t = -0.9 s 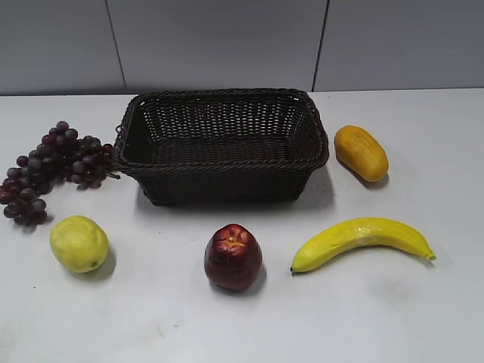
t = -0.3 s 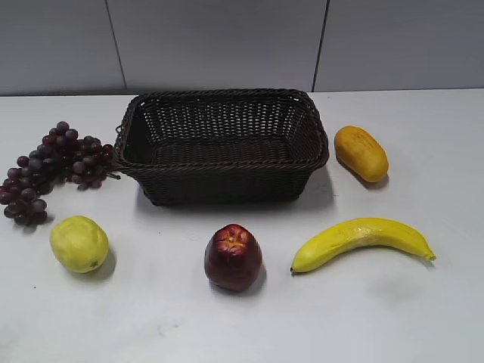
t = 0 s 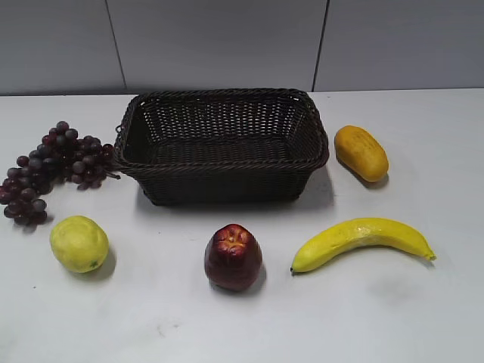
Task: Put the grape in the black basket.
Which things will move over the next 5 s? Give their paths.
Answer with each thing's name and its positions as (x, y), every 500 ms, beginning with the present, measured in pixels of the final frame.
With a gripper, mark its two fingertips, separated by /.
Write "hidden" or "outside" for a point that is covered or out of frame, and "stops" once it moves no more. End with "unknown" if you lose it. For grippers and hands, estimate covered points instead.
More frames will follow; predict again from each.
bunch of dark purple grapes: (53, 168) (53, 168) (53, 168) (53, 168) (53, 168) (54, 171) (55, 172) (58, 73) (84, 38) (137, 83) (189, 128)
robot's left gripper: outside outside outside outside (13, 142)/(53, 150) (43, 170)/(76, 176) (45, 170)/(59, 172) (4, 50)/(20, 53) outside (189, 59)/(200, 65) (196, 138)/(209, 145)

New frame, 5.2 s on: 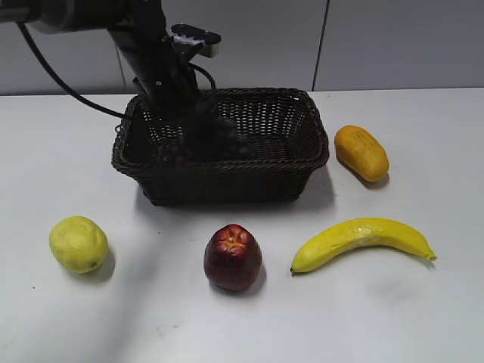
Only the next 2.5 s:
robot's left gripper: (189, 131)/(216, 146) (101, 44)/(139, 57) outside outside outside outside

